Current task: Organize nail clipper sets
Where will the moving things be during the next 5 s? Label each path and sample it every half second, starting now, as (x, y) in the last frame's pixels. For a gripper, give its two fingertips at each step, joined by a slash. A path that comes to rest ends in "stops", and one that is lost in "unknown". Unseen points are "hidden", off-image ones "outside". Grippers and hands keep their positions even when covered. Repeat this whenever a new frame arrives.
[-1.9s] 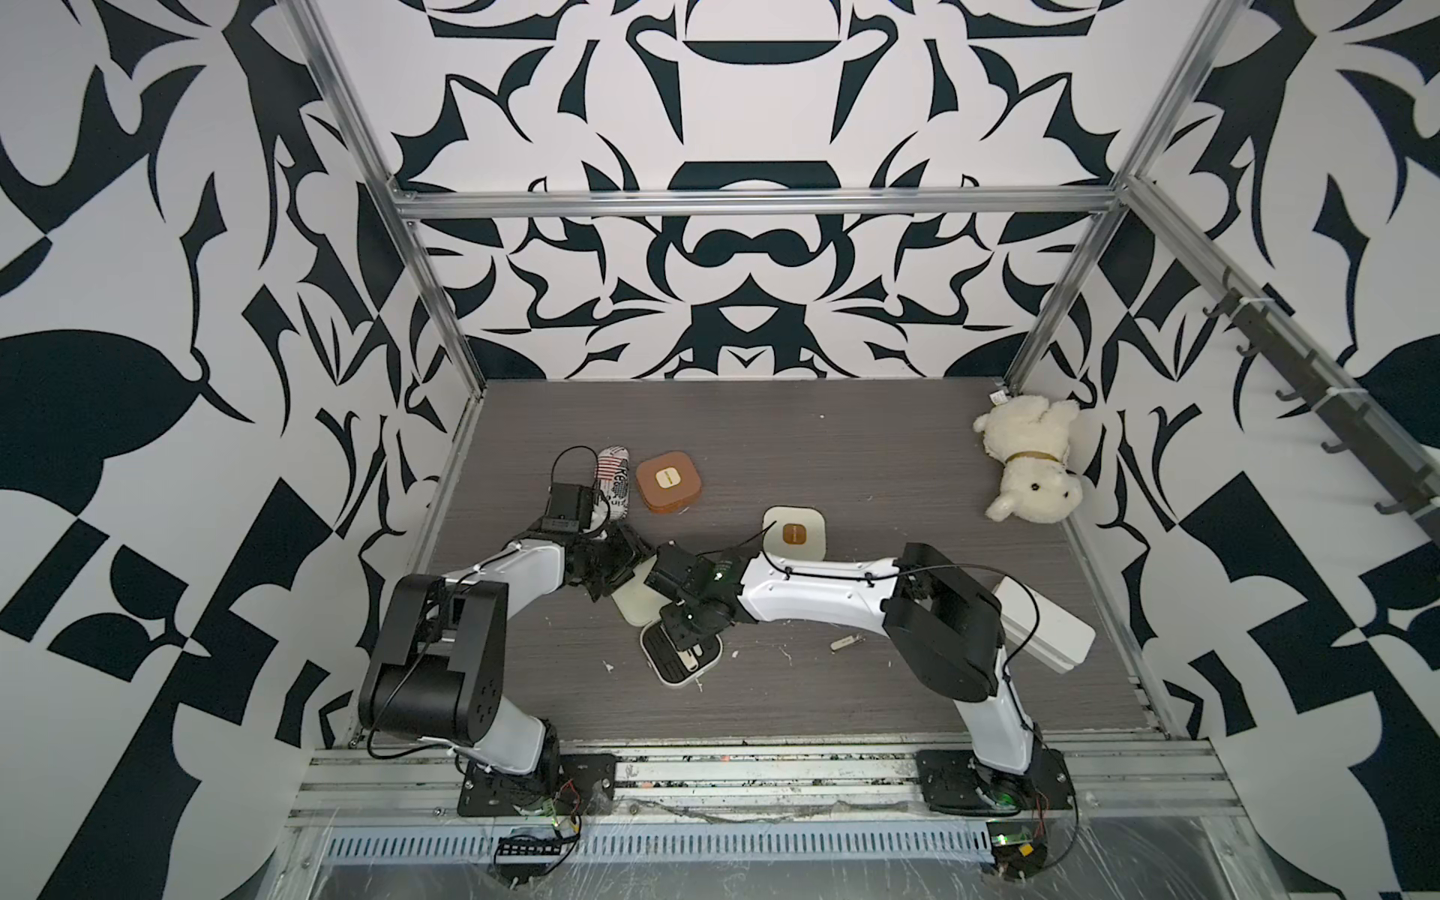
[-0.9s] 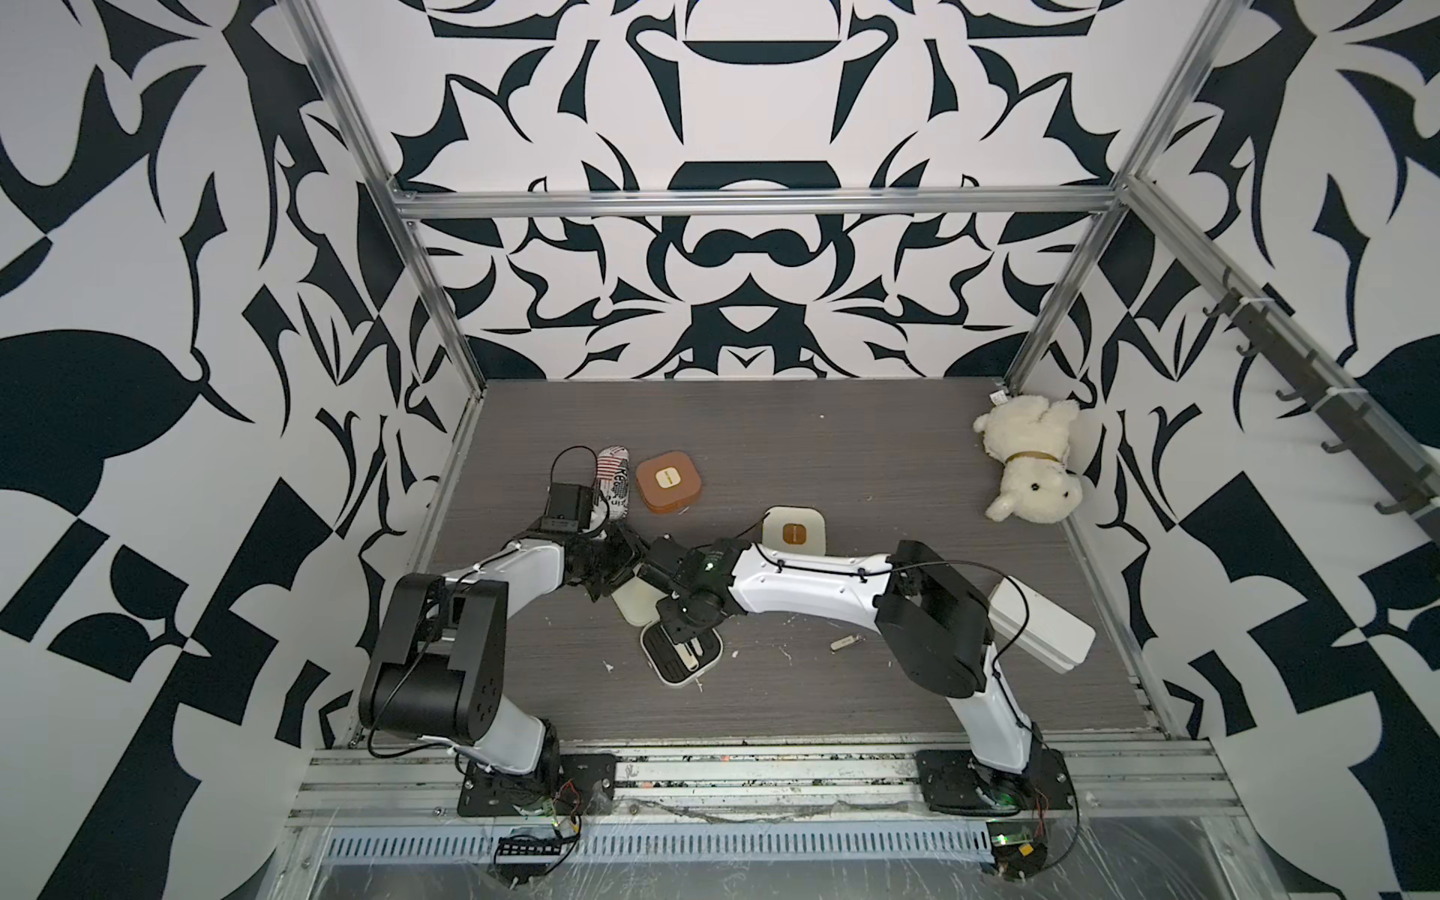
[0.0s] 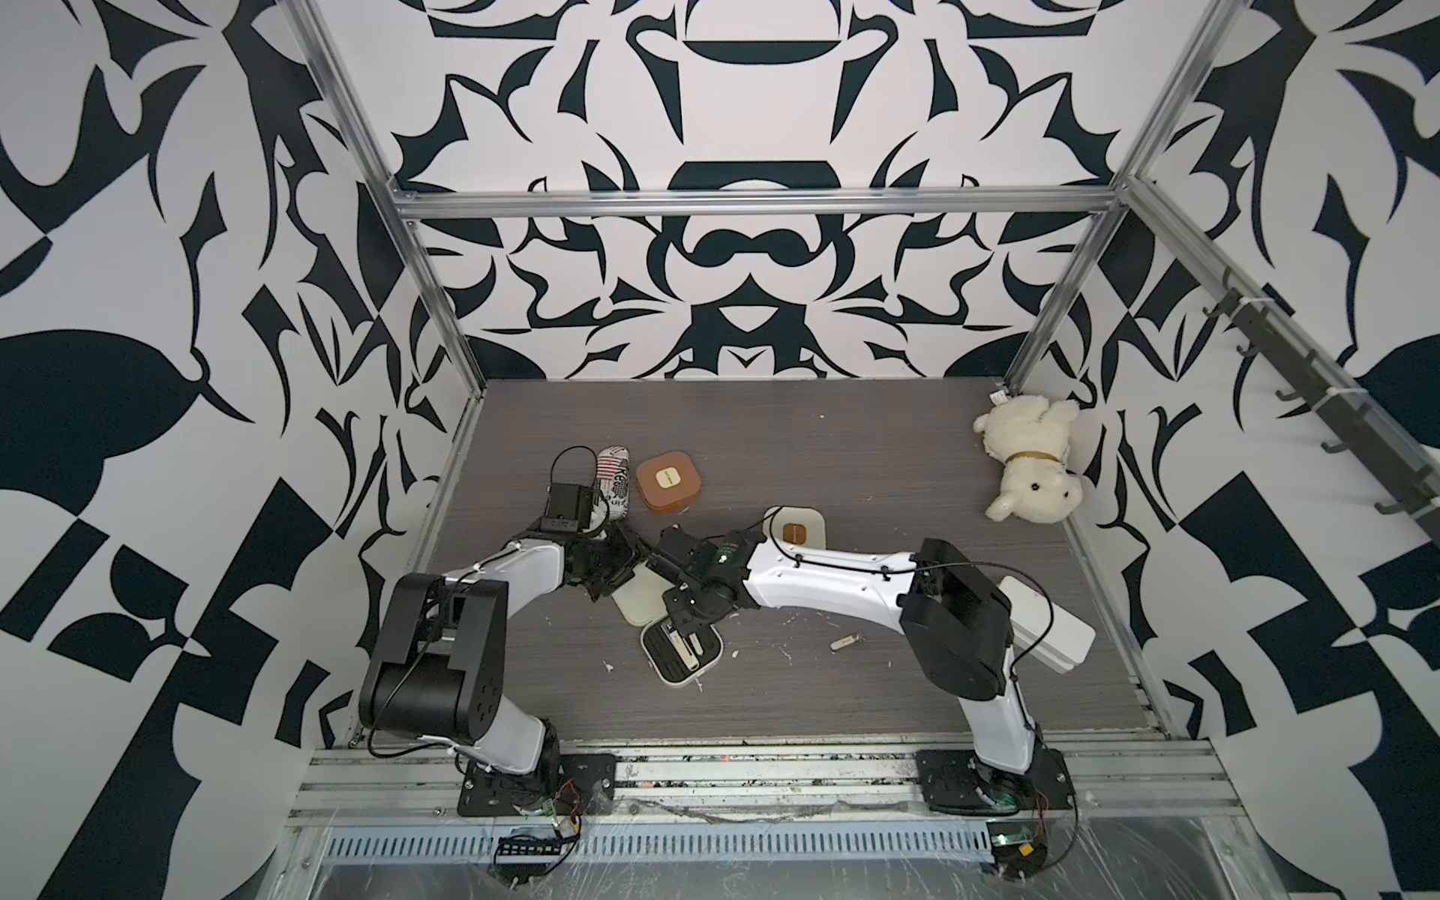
small silver nail clipper: (844, 641) (844, 641) (844, 641) (844, 641) (844, 641) (844, 641) hidden hidden (833, 639) (812, 636) (746, 634)
robot's right gripper: (683, 612)/(684, 612) (679, 622)/(680, 621) (679, 625)/(680, 624) (677, 630)/(678, 629) (676, 624)/(682, 622) (777, 605)/(798, 603) (831, 642)/(860, 650) (830, 634)/(861, 644) (820, 616)/(840, 620) (820, 614)/(826, 615) (756, 599)/(762, 598)

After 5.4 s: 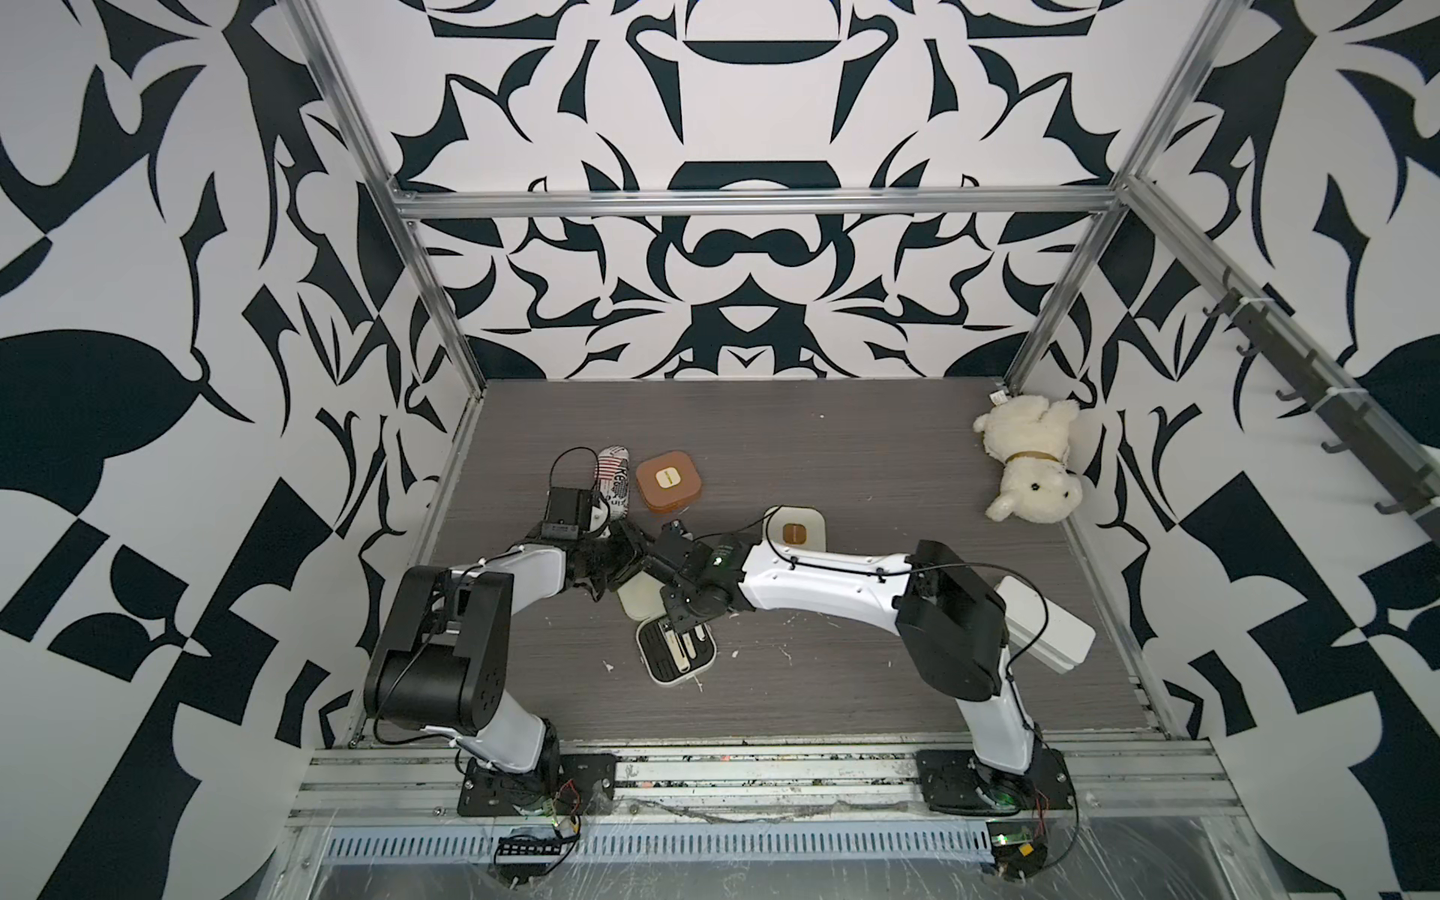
robot's left gripper: (642, 567)/(661, 547) (642, 567)/(661, 547) (642, 567)/(661, 547) (642, 567)/(661, 547) (642, 567)/(661, 547) (641, 567)/(661, 547) (641, 567)/(661, 547) (641, 567)/(661, 547) (635, 569)/(660, 545) (599, 583)/(630, 544) (612, 591)/(636, 549)
robot's right gripper: (682, 603)/(688, 601) (678, 609)/(683, 606) (678, 613)/(684, 611) (681, 619)/(687, 616) (683, 621)/(688, 618) (676, 612)/(691, 606) (683, 608)/(687, 606) (687, 612)/(688, 612) (684, 612)/(689, 610) (697, 621)/(711, 615) (714, 671)/(730, 665)

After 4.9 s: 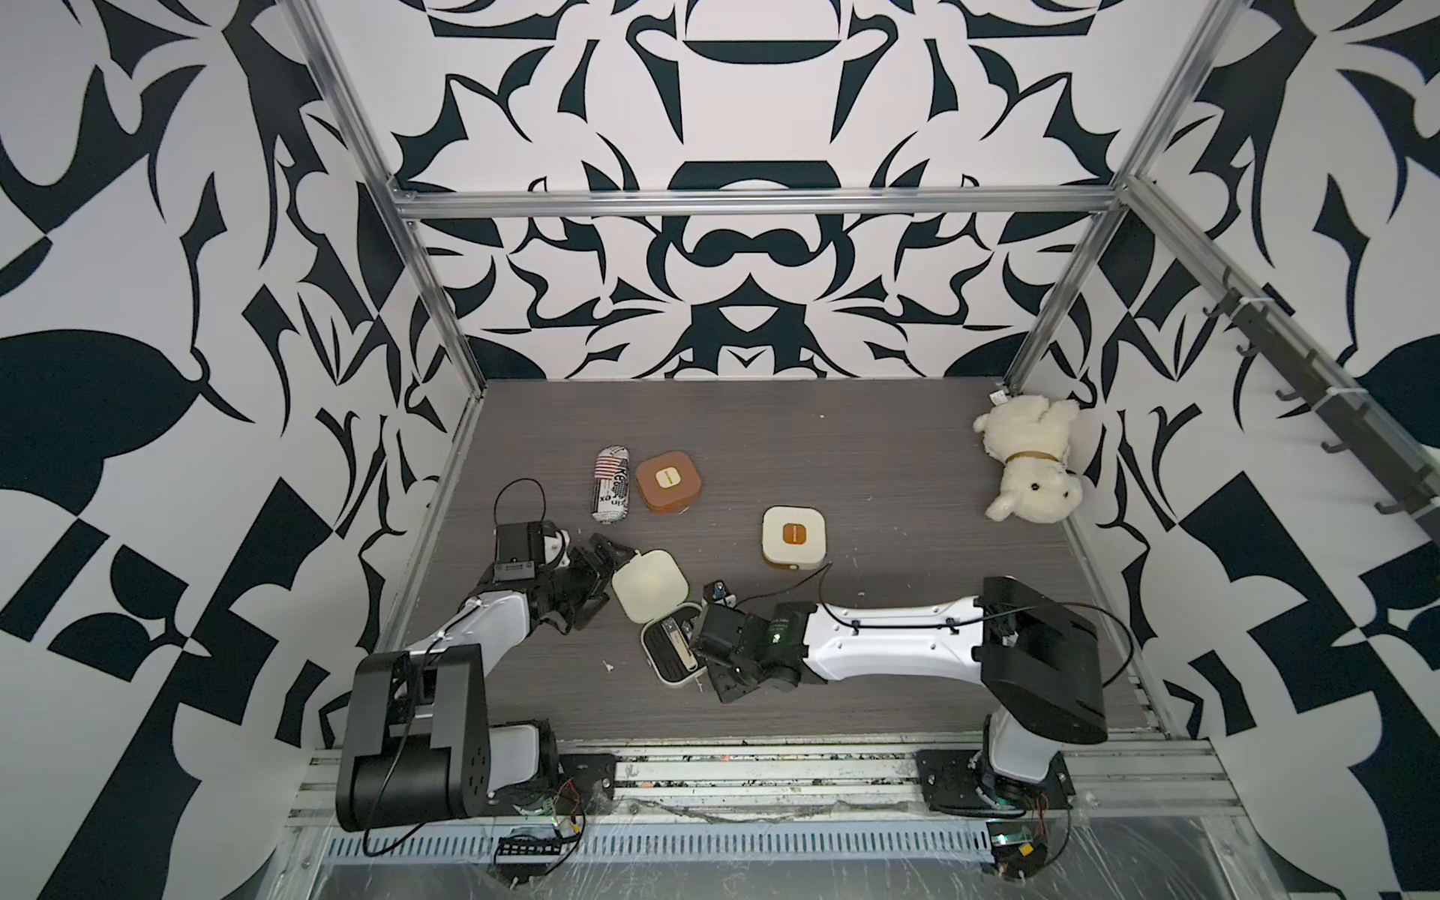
cream manicure case: (666, 619) (666, 615) (673, 605) (679, 598) (679, 599) (677, 603) (674, 602) (670, 601) (677, 599) (690, 595) (695, 592)
silver nail clipper: (688, 641) (688, 637) (687, 621) (692, 606) hidden hidden hidden hidden hidden hidden hidden
robot's left gripper: (607, 596)/(633, 553) (628, 582)/(645, 546) (637, 570)/(654, 540) (657, 581)/(675, 554) (673, 603)/(692, 583) (671, 593)/(691, 573) (640, 584)/(672, 556) (630, 609)/(672, 588) (652, 619)/(683, 605) stops
robot's right gripper: (718, 671)/(733, 664) (712, 668)/(727, 663) (715, 649)/(730, 646) (718, 599)/(732, 599) (715, 584)/(727, 584) (696, 613)/(708, 613) (686, 610)/(697, 611) (683, 607)/(695, 608) (698, 600)/(715, 600) (702, 594)/(724, 594) (702, 594)/(727, 594)

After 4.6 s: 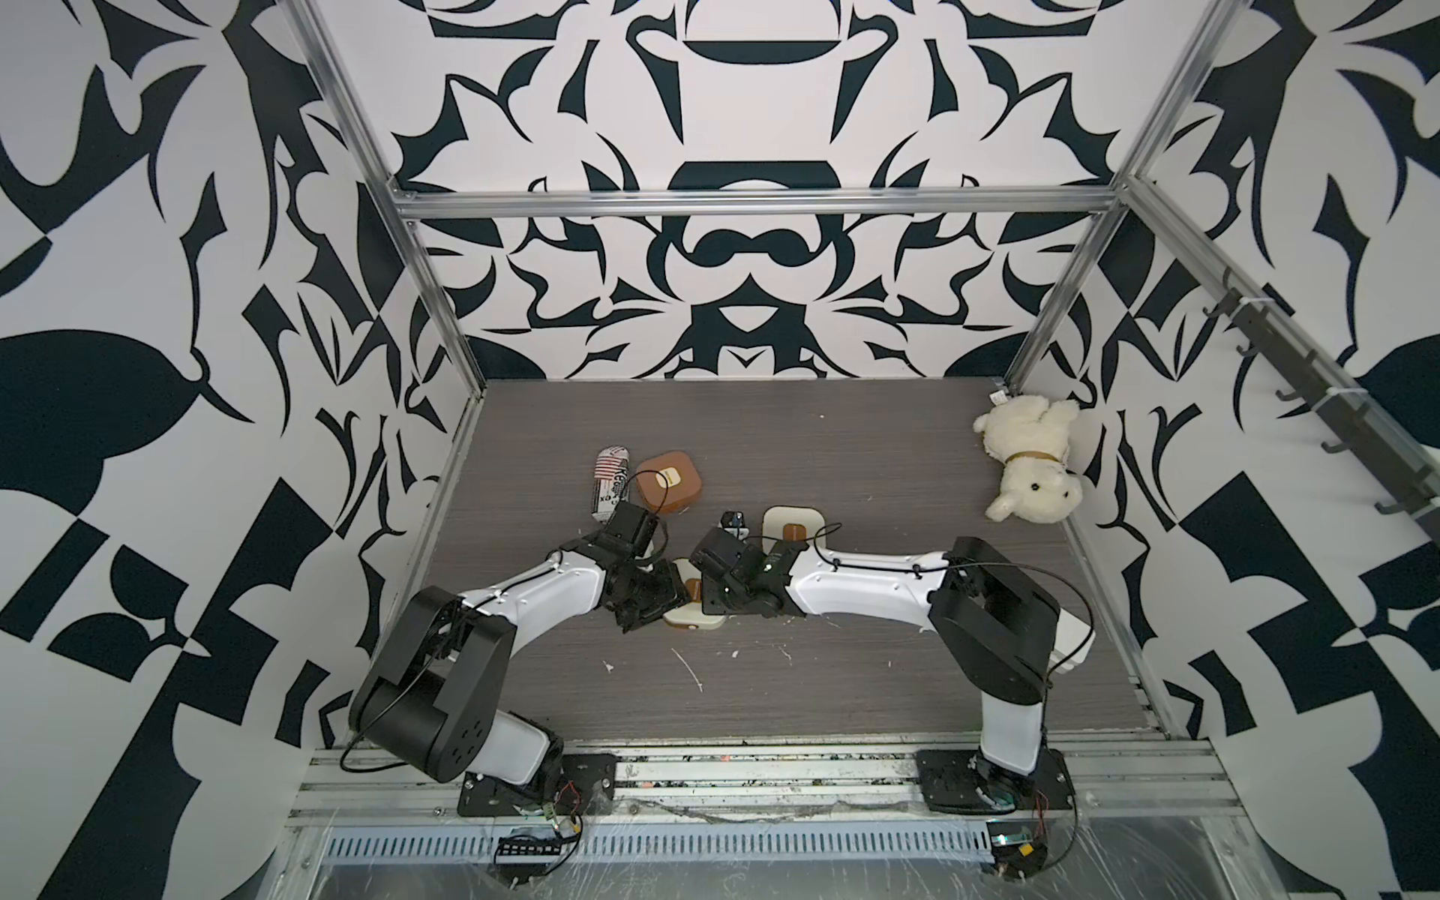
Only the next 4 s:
robot's left gripper: (662, 617)/(690, 603) (663, 617)/(691, 603) (666, 615)/(693, 601) (667, 613)/(694, 600) (655, 614)/(695, 598) (615, 552)/(675, 535) (531, 444)/(603, 437) (500, 543)/(557, 525) (502, 519)/(557, 501)
robot's right gripper: (702, 594)/(725, 594) (701, 594)/(727, 595) (702, 589)/(726, 592) (704, 585)/(726, 590) (725, 594)/(754, 596) (824, 543)/(858, 546) (918, 450)/(974, 451) (931, 543)/(977, 544) (913, 519)/(960, 516)

